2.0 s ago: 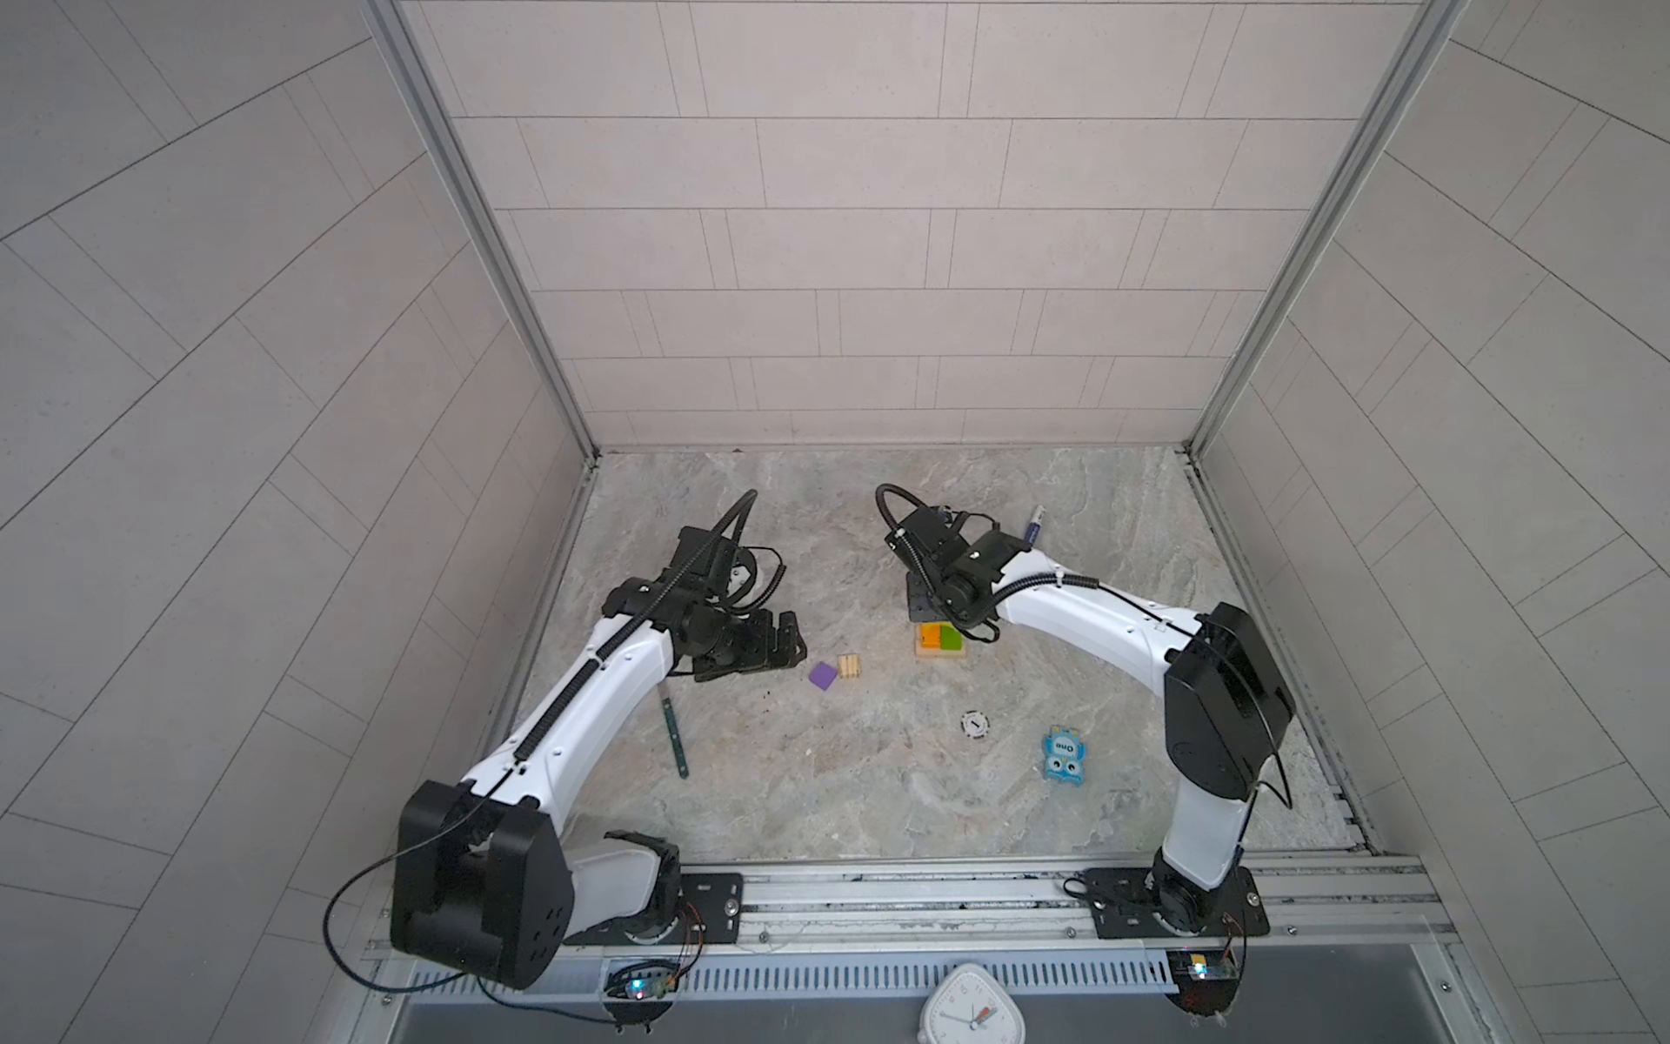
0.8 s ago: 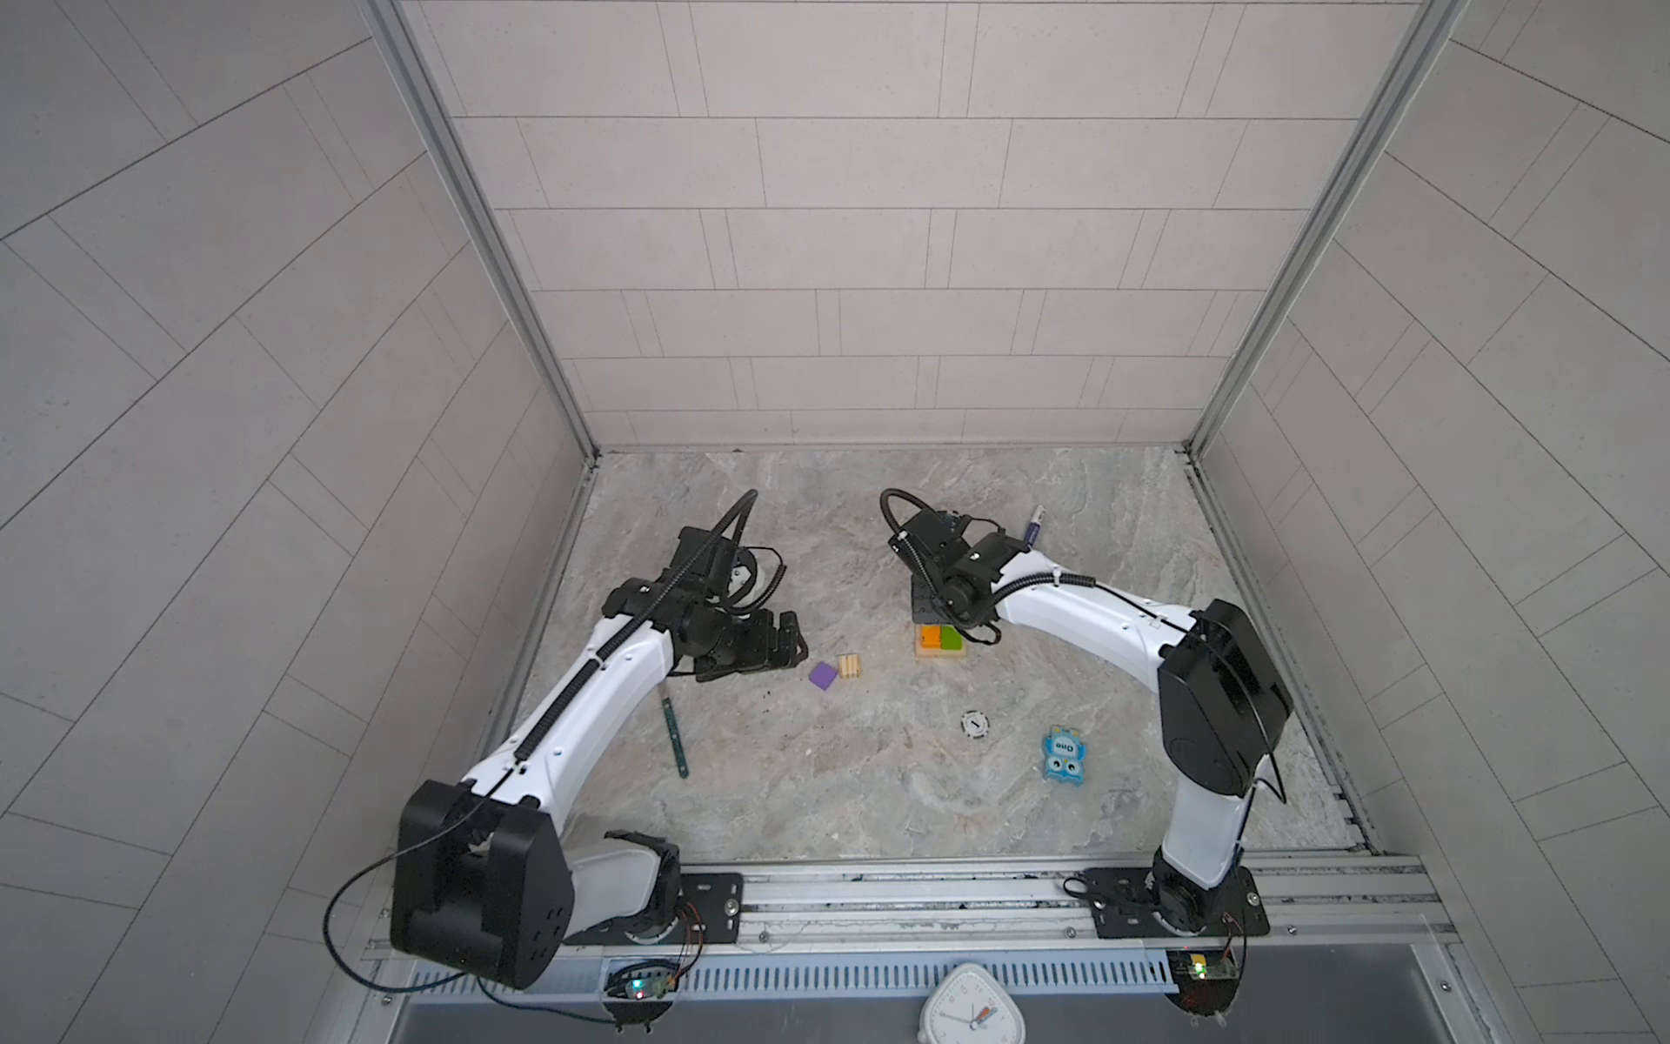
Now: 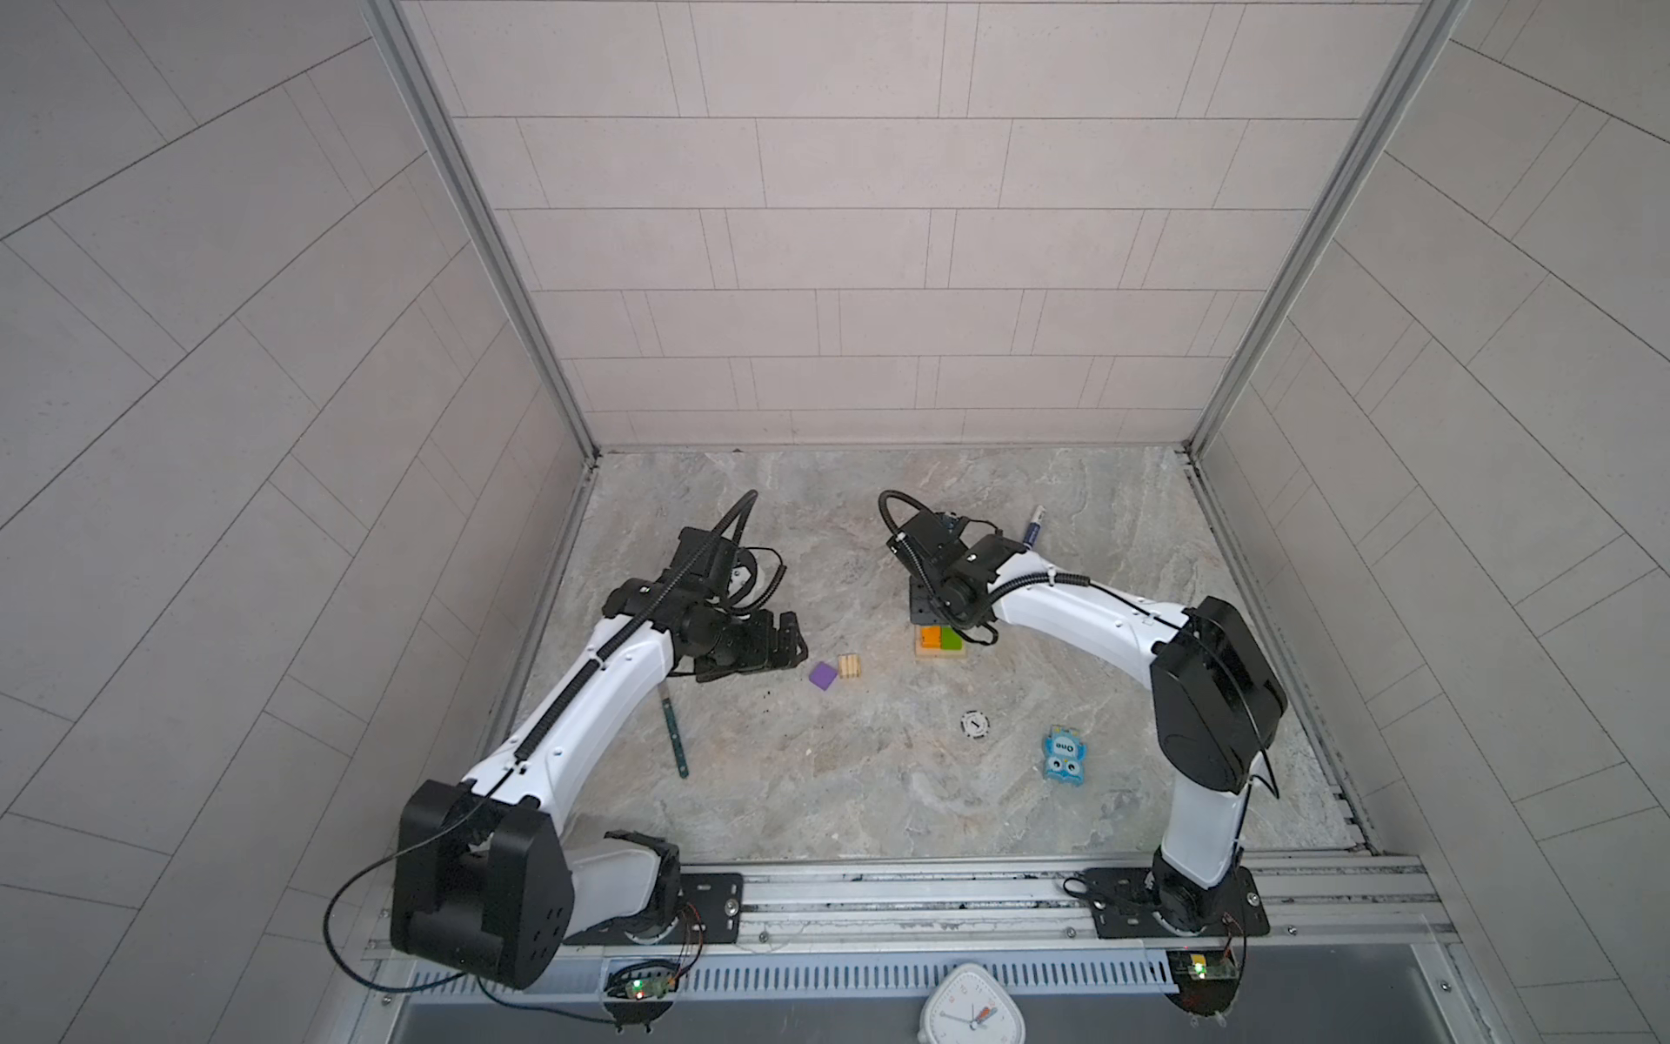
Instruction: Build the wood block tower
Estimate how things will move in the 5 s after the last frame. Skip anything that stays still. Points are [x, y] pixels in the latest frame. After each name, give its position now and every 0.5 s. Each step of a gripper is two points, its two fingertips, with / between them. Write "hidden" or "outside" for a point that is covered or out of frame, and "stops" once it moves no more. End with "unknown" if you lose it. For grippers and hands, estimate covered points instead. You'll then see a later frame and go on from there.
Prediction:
right gripper: [924, 611]/[958, 608] [918, 613]/[960, 608] [900, 626]/[942, 613] [863, 660]/[900, 645] [841, 676]/[875, 661] [832, 675]/[865, 663] [833, 673]/[861, 663] [837, 670]/[860, 661] [845, 656]/[868, 649] [866, 639]/[890, 635] [896, 621]/[921, 619]

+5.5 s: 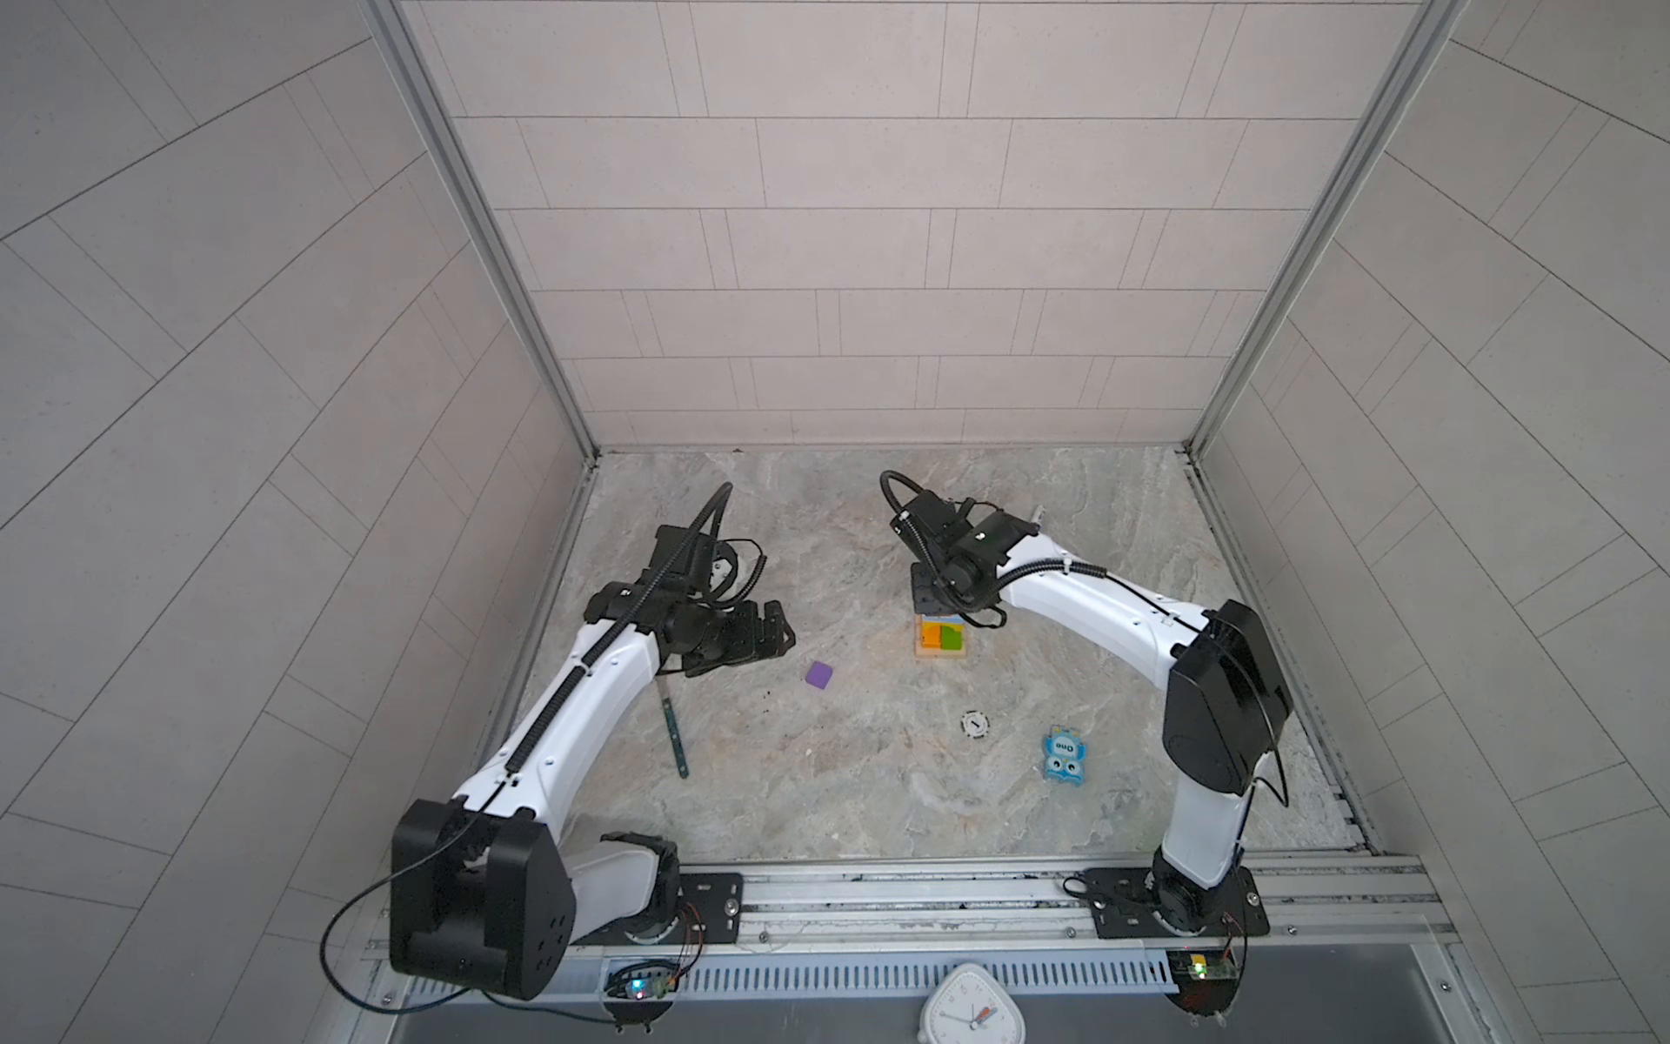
right gripper: [926, 603]/[952, 603] [929, 605]/[955, 605] [929, 603]/[955, 603] [929, 603]/[955, 603] [928, 603]/[956, 603] [924, 602]/[958, 601] [909, 607]/[947, 602] [861, 642]/[895, 624] [823, 664]/[849, 683] [809, 666]/[836, 688] [802, 666]/[830, 688]

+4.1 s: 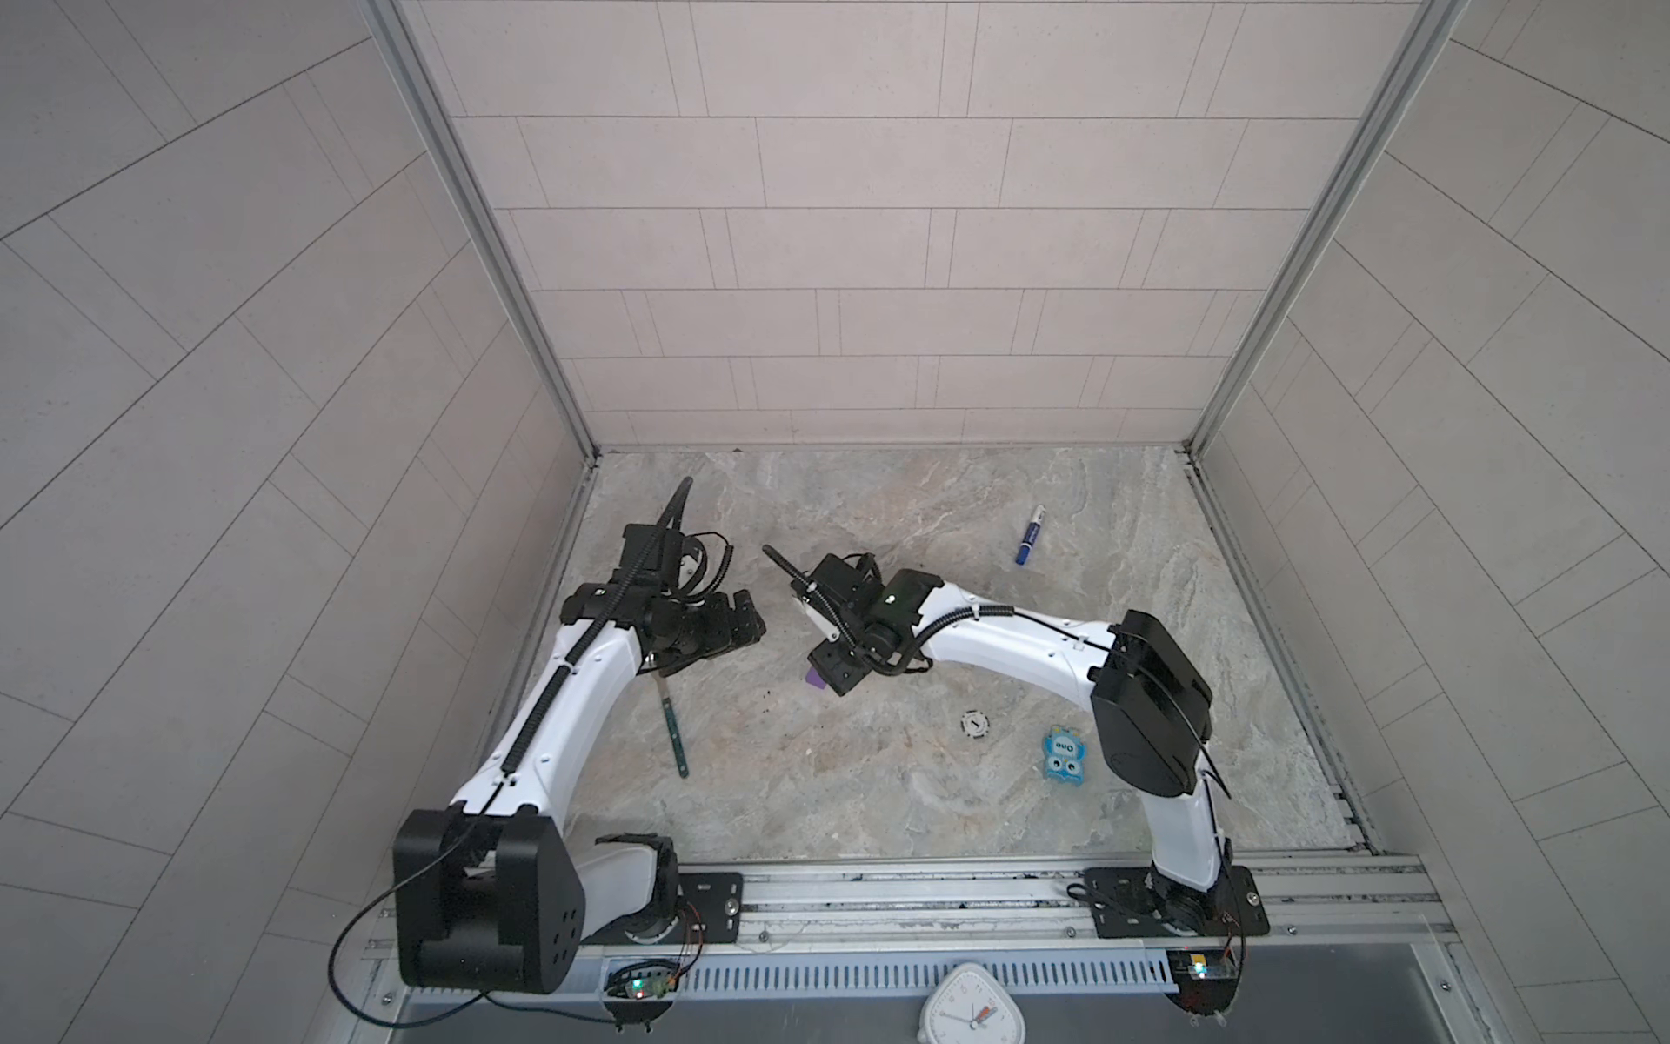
right gripper: [817, 666]/[843, 686] [807, 666]/[835, 688] [803, 666]/[830, 688] [808, 667]/[830, 686] [810, 667]/[831, 685] [827, 647]/[849, 655] [875, 604]/[899, 598] [917, 586]/[943, 583] [929, 593]/[955, 590] stops

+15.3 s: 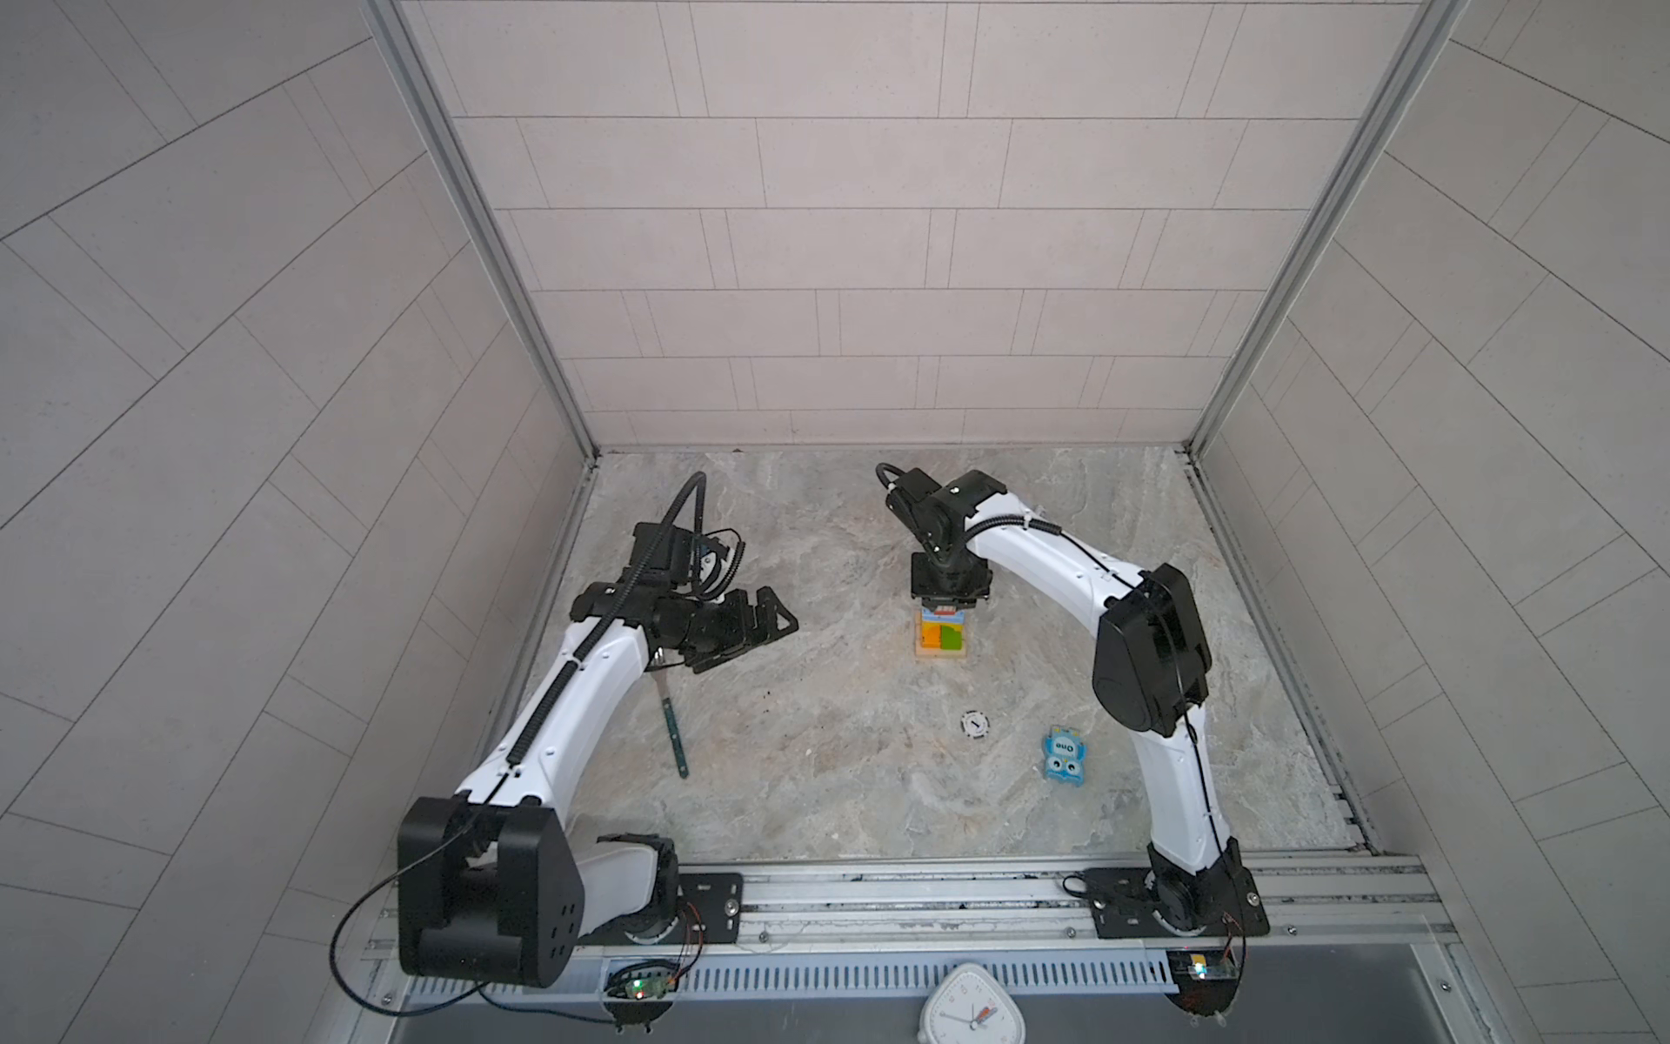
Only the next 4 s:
left gripper: [798, 626]/[783, 606] [798, 626]/[783, 606] [798, 626]/[783, 606] [794, 625]/[779, 604] [788, 621]/[772, 600] [759, 600]/[749, 574] [744, 603]/[720, 587] [725, 598]/[657, 582] [728, 593]/[657, 576]
right gripper: [929, 600]/[968, 600] [929, 603]/[968, 603] [924, 603]/[973, 603] [921, 580]/[969, 578] [929, 561]/[973, 556] [1031, 582]/[1044, 553] [1062, 619]/[1085, 595] [1078, 611]/[1180, 619] [1082, 596]/[1184, 608]

